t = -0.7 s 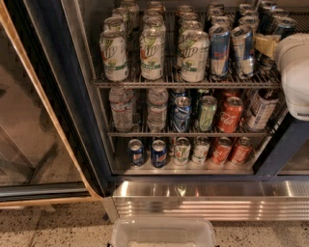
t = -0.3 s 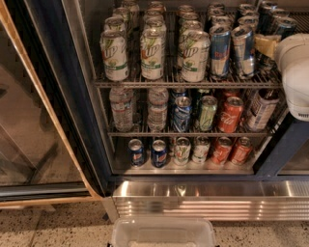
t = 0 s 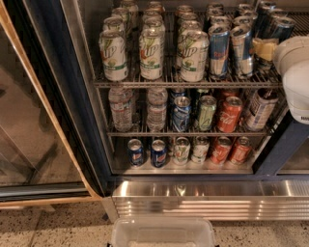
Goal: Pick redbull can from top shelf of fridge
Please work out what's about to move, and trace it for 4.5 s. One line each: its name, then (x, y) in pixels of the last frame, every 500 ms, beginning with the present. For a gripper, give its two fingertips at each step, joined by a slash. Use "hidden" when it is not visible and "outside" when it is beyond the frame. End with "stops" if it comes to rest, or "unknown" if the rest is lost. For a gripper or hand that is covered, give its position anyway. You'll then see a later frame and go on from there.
blue and silver Red Bull can: (274, 45) (274, 45) (276, 45) (279, 45) (279, 44) (282, 44) (286, 42) (290, 41) (292, 42) (295, 43)
robot gripper with yellow fingertips: (254, 44)/(295, 43) (257, 43)/(297, 43) (262, 42)/(299, 40) (266, 40)/(302, 36) (267, 39)/(300, 36) (271, 38)/(302, 36) (274, 37)/(305, 36) (277, 35)/(307, 35) (279, 34)/(307, 36) (282, 34)/(307, 37)

